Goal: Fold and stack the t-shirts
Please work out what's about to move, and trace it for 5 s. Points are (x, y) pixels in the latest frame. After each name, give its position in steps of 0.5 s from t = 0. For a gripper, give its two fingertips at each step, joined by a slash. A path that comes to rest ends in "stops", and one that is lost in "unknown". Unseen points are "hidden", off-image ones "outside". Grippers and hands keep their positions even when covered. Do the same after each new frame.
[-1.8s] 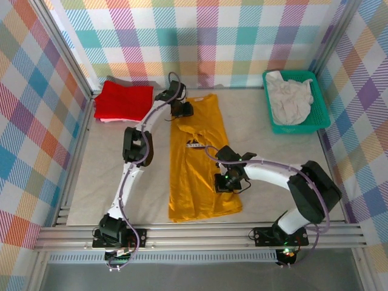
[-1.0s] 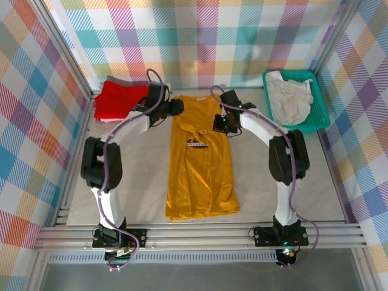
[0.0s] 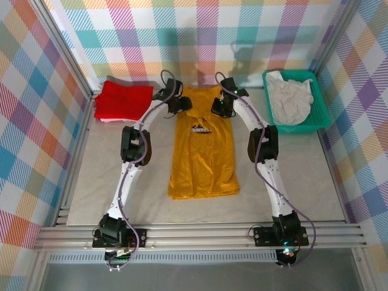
robot's left gripper: (181, 108)/(188, 105) (160, 122)/(179, 120) (156, 180)/(169, 176) (164, 191)/(175, 188) (167, 191)/(176, 189) (172, 195)/(178, 193) (176, 193)/(176, 193) (174, 192)/(174, 192) (174, 191)/(174, 191) (173, 190)/(173, 190) (171, 189)/(171, 189)
robot's right gripper: (214, 113)/(214, 113) (225, 128)/(231, 129) (232, 170)/(240, 173) (232, 180)/(240, 185) (233, 180)/(241, 184) (232, 179)/(241, 183) (233, 181)/(241, 186) (231, 187)/(238, 190) (225, 187)/(230, 190) (226, 186)/(230, 189) (227, 189)/(227, 189)

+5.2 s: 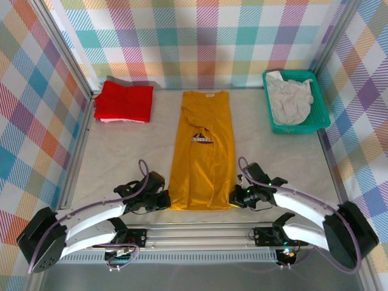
mustard yellow t-shirt: (204, 154) (205, 147) (206, 137) (206, 133) (206, 132) (206, 132) (206, 132) (207, 131) stops
robot's left gripper: (169, 203)/(169, 203) (169, 193)/(170, 193) (172, 157)/(172, 157) (175, 143)/(176, 143) (176, 131)/(182, 130) (170, 120)/(179, 119) (185, 148)/(187, 148) (190, 137)/(192, 137) (180, 125)/(183, 125) (171, 129)/(177, 129) (195, 134)/(198, 134)
robot's right gripper: (229, 202)/(229, 202) (233, 192)/(233, 192) (234, 159)/(234, 159) (231, 146)/(231, 146) (227, 130)/(233, 133) (233, 126)/(236, 127) (224, 144)/(224, 144) (224, 143)/(224, 143) (226, 141)/(226, 141) (234, 130)/(234, 130) (229, 140)/(229, 140)

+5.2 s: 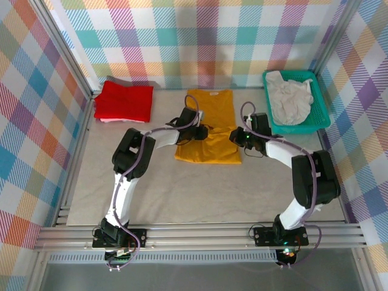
mustard yellow t-shirt: (209, 129) (212, 126) (212, 126) (212, 126) (212, 126) (211, 126) (210, 127) (209, 132) (208, 139) (206, 145) (204, 146)
robot's left gripper: (202, 133)/(206, 133) (194, 126)/(199, 126) (170, 139)/(179, 138) (175, 152)/(184, 150) (180, 151)/(185, 150) (183, 151)/(183, 151) (182, 153)/(182, 153) (182, 153)/(182, 153) (178, 160)/(178, 160) (170, 179)/(170, 179) (167, 144)/(167, 144)
robot's right gripper: (230, 137)/(230, 137) (233, 135)/(234, 136) (241, 147)/(248, 151) (240, 147)/(246, 151) (239, 146)/(245, 150) (240, 153)/(248, 159) (235, 155)/(242, 161) (235, 154)/(239, 158) (238, 164)/(238, 164) (244, 183)/(244, 183) (240, 141)/(240, 141)

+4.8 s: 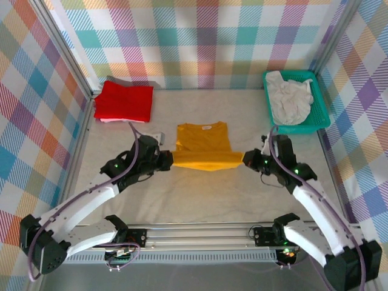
mustard yellow t-shirt: (205, 148) (204, 142) (203, 141) (203, 139) (202, 137) (202, 137) (202, 137) (197, 131) (189, 122) (180, 112) (163, 104)
robot's left gripper: (171, 157)/(171, 157) (170, 129)/(170, 129) (168, 121)/(174, 120) (176, 120)/(184, 119) (175, 139)/(182, 138) (163, 130)/(176, 126) (168, 136)/(180, 133) (181, 139)/(189, 138) (185, 137)/(185, 137) (165, 104)/(165, 104) (144, 84)/(144, 84)
robot's right gripper: (244, 158)/(244, 158) (239, 128)/(239, 128) (233, 115)/(237, 118) (226, 117)/(226, 117) (221, 146)/(221, 146) (227, 127)/(234, 131) (226, 133)/(234, 138) (225, 134)/(233, 139) (227, 132)/(235, 137) (238, 125)/(246, 129) (238, 129)/(246, 133)

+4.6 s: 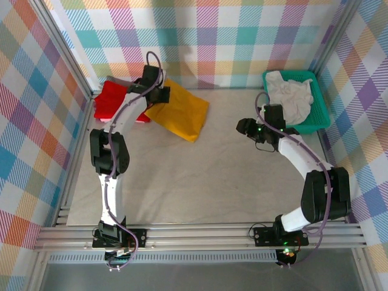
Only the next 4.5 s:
mustard yellow t-shirt: (178, 110) (159, 102) (140, 94) (134, 97) (128, 99) stops
robot's left gripper: (163, 95)/(163, 95) (138, 82)/(138, 82) (124, 76)/(124, 76) (107, 78)/(107, 78) (86, 89)/(105, 86) (108, 94)/(131, 91) (117, 148)/(139, 144) (117, 150)/(139, 146) (123, 143)/(144, 142) (122, 143)/(142, 141)
robot's right gripper: (238, 127)/(246, 131) (238, 130)/(246, 134) (239, 135)/(247, 140) (239, 136)/(247, 141) (240, 135)/(248, 140) (245, 128)/(259, 133) (259, 143)/(281, 146) (260, 139)/(281, 141) (256, 139)/(276, 139) (256, 139)/(276, 139)

